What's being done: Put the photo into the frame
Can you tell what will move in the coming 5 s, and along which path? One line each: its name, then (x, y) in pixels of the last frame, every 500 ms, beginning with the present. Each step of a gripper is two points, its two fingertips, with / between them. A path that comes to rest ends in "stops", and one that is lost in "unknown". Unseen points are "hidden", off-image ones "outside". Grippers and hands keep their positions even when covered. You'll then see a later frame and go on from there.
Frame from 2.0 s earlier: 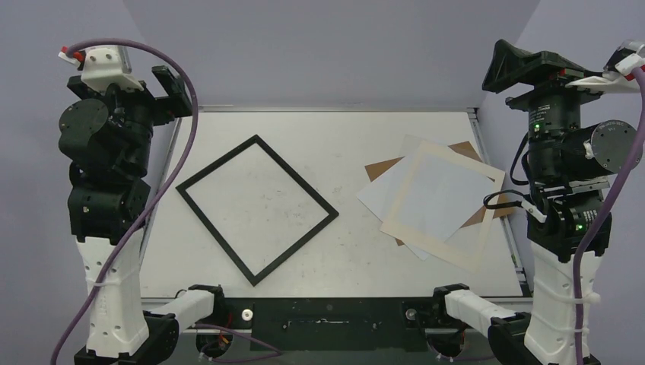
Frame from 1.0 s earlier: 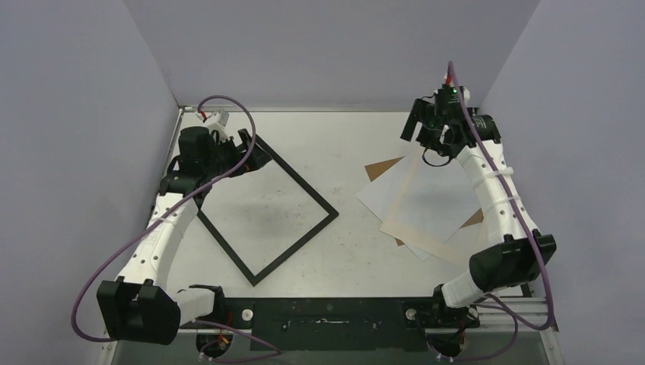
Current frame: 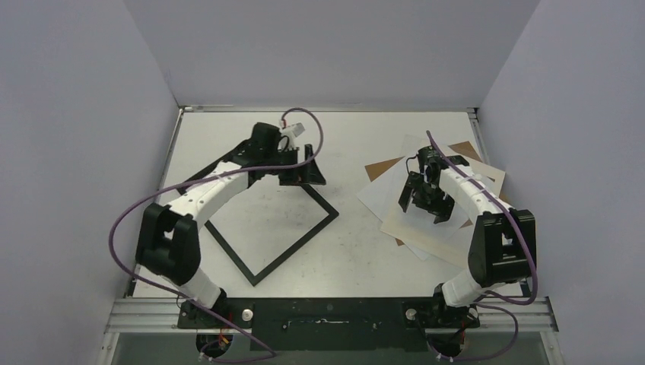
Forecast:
clear plastic pane: (439, 196) (439, 196) (439, 196) (436, 197) (436, 197) (435, 197) (435, 196) (433, 194) (405, 171) (385, 169) (372, 172)
robot's left gripper: (307, 182)/(326, 181) (363, 191)/(378, 187) (377, 202)/(390, 196) (377, 207)/(390, 202) (380, 211)/(394, 204) (387, 212)/(397, 203) (390, 208)/(393, 206) (389, 204)/(390, 203) (358, 159)/(359, 158) (344, 160)/(346, 159) (332, 158)/(333, 156)
robot's right gripper: (406, 211)/(436, 222) (428, 214)/(454, 232) (426, 220)/(450, 239) (424, 222)/(447, 241) (423, 223)/(445, 243) (421, 224)/(443, 244) (421, 224)/(443, 244) (419, 220)/(441, 241) (406, 178)/(431, 194) (355, 193)/(386, 178) (355, 201)/(374, 180)

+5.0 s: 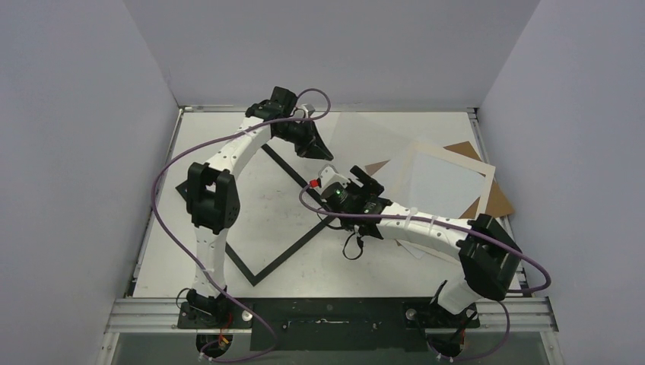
clear plastic pane: (371, 172) (363, 177) (352, 180) (347, 174) (327, 149) (305, 124) (302, 96) (311, 83) (311, 70) (308, 67) (306, 67)
robot's left gripper: (332, 158)/(333, 157) (320, 160)/(328, 150) (314, 170)/(323, 158) (319, 159)/(320, 157) (311, 120)/(312, 119) (286, 103)/(287, 103) (275, 83)/(276, 83) (270, 69)/(271, 70) (253, 51)/(254, 51) (252, 42)/(253, 41) (250, 43)/(250, 42)
robot's right gripper: (355, 200)/(374, 180) (360, 190)/(361, 188) (352, 198)/(353, 196) (347, 204)/(354, 196) (319, 205)/(342, 178) (313, 172)/(346, 152) (354, 97)/(375, 113) (368, 67)/(367, 78) (381, 69)/(369, 69) (363, 82)/(353, 84) (357, 78)/(356, 78)

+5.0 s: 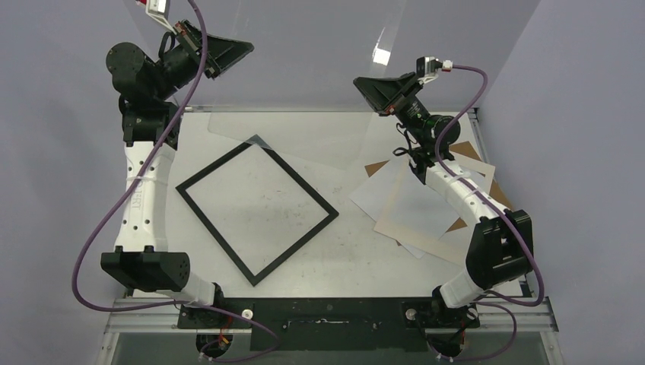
black picture frame: (257, 210) (257, 210) (257, 210) (259, 207) (271, 195) (282, 188) (289, 190) stops
clear plastic pane: (306, 67) (344, 99) (375, 126) (377, 125) (373, 124) (360, 130) (332, 148) (301, 163) (292, 169) (285, 174) (286, 180)
robot's left gripper: (250, 43)/(250, 43) (209, 113)/(226, 94) (197, 231)/(218, 209) (208, 228)/(217, 219) (222, 207)/(226, 204) (230, 194)/(234, 192) (238, 186)/(242, 186) (238, 180)/(252, 176) (228, 174)/(235, 168) (235, 170)/(239, 165) (235, 169)/(239, 165)
robot's right gripper: (357, 78)/(356, 78) (374, 92)/(374, 93) (387, 116)/(388, 117) (389, 118)/(391, 119) (388, 115)/(390, 116) (375, 124)/(377, 125) (354, 135)/(355, 136) (327, 144)/(328, 145) (310, 144)/(311, 145) (303, 156)/(304, 157) (307, 166)/(309, 167)

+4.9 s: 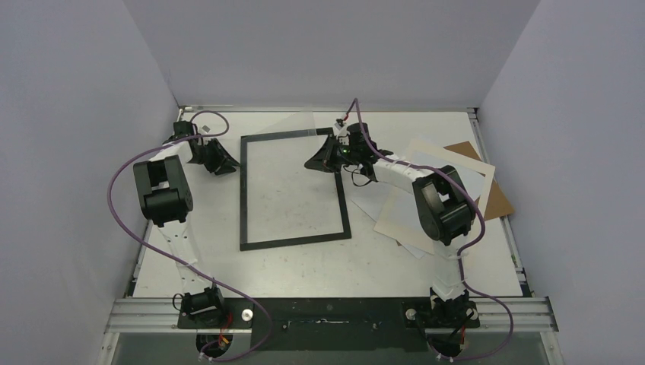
robot's right gripper: (306, 165)/(307, 166) (317, 169)/(318, 170) (316, 167)/(317, 168) (313, 163)/(314, 164) (312, 164)/(313, 165) (312, 166)/(313, 167) (314, 170)/(315, 171) (313, 175)/(315, 177) (309, 175)/(320, 182) (313, 179)/(330, 188) (321, 178)/(341, 185)

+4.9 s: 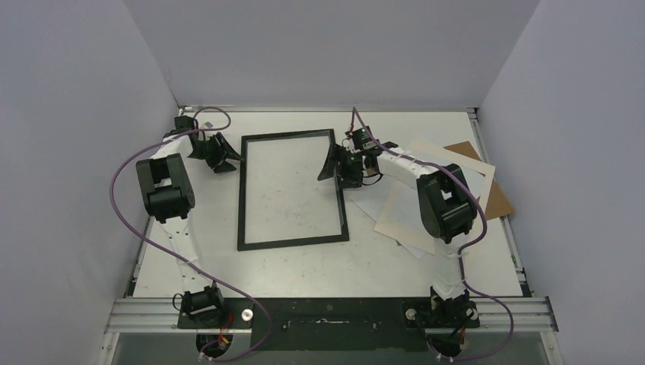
robot's left gripper: (235, 168)/(242, 160) (233, 169)/(242, 158) (233, 169)/(243, 157) (234, 168)/(244, 155) (235, 167)/(245, 155) (235, 167)/(245, 155) (232, 166)/(244, 155) (210, 159)/(233, 146) (243, 156)/(270, 151) (298, 177)/(319, 171) (324, 187)/(337, 181)
robot's right gripper: (320, 179)/(339, 186) (332, 176)/(349, 179) (328, 167)/(347, 169) (322, 142)/(344, 147) (320, 137)/(343, 140) (322, 144)/(344, 143) (321, 144)/(344, 144) (361, 132)/(388, 137) (394, 180)/(421, 187) (390, 202)/(411, 206) (378, 216)/(398, 217)

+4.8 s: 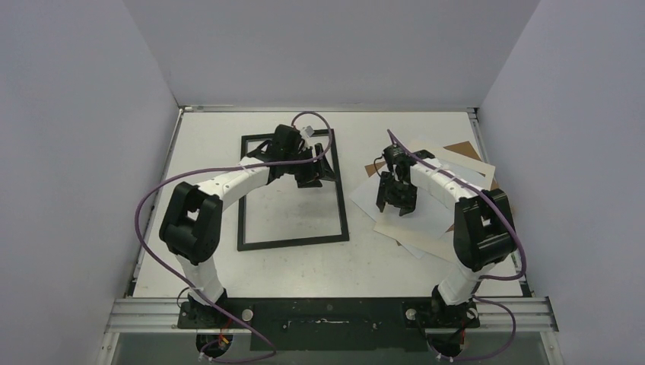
robot's left gripper: (322, 184)/(336, 178) (321, 187)/(334, 180) (303, 182)/(316, 173) (303, 182)/(316, 174) (307, 183)/(320, 175) (342, 188)/(353, 182) (361, 200)/(368, 197) (360, 215)/(369, 211) stops
robot's right gripper: (382, 211)/(400, 214) (372, 227)/(393, 219) (373, 231)/(390, 217) (377, 222)/(388, 211) (378, 212)/(395, 205) (379, 207)/(400, 215) (375, 203)/(389, 211) (371, 200)/(383, 210) (367, 199)/(379, 211) (364, 196)/(375, 209) (366, 186)/(372, 196)

